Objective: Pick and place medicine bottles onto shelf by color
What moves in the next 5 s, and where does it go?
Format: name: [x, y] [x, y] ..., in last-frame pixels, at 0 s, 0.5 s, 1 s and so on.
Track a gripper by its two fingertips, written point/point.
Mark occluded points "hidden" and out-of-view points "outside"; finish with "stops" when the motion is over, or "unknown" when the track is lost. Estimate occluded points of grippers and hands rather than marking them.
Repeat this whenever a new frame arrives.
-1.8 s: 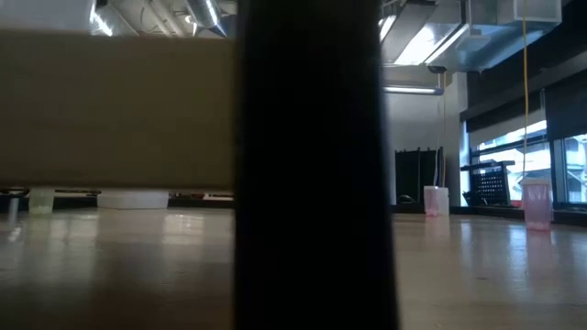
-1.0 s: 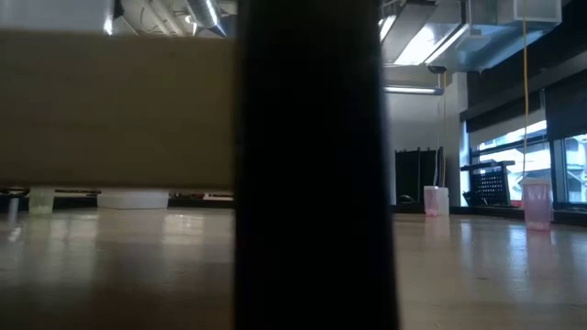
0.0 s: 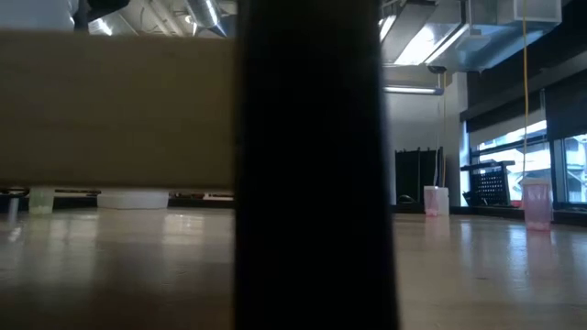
black robot gripper: [75, 22]/[0, 22] [72, 27]/[0, 26] [81, 33]/[0, 27] outside outside outside [157, 84]/[73, 76] [146, 119]/[60, 115] [117, 139]/[40, 137] [96, 154]/[25, 154] [94, 156]/[24, 156]

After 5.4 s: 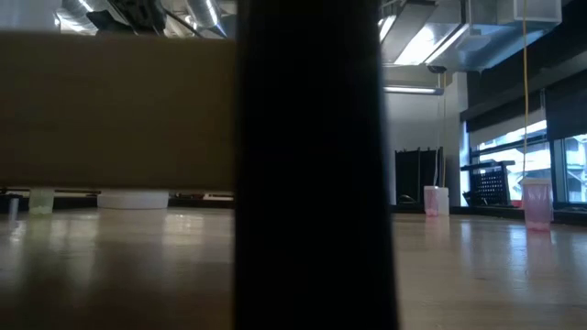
black robot gripper: [94, 156]/[24, 156] [92, 157]/[23, 157] [77, 167]/[18, 167] [60, 173]/[25, 173] [55, 174]/[29, 174] [60, 147]/[32, 147] [66, 112]/[35, 112] [72, 78]/[39, 78] outside outside outside

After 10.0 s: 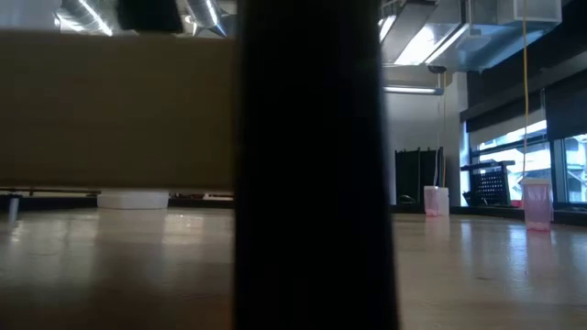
black robot gripper: outside outside outside [199, 118]/[128, 118] [217, 137]/[151, 137] [234, 156]/[174, 156] [238, 165]/[188, 165] [238, 168]/[204, 168] [237, 168]/[211, 168] [202, 130]/[172, 130] outside

